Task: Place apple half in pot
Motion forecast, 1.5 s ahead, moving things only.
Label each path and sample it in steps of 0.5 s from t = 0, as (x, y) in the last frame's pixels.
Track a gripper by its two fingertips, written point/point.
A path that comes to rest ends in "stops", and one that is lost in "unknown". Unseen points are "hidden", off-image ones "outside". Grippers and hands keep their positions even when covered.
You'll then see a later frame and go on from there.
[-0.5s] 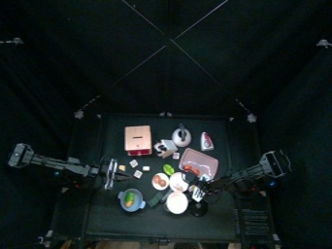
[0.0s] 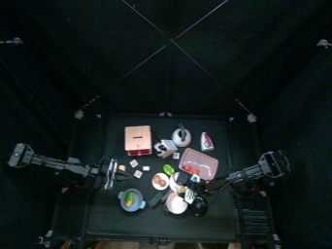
apple half: (182, 191) (177, 200) (175, 201) (174, 202)
robot's right gripper: (180, 196)/(184, 186) (174, 206)/(177, 195) stops

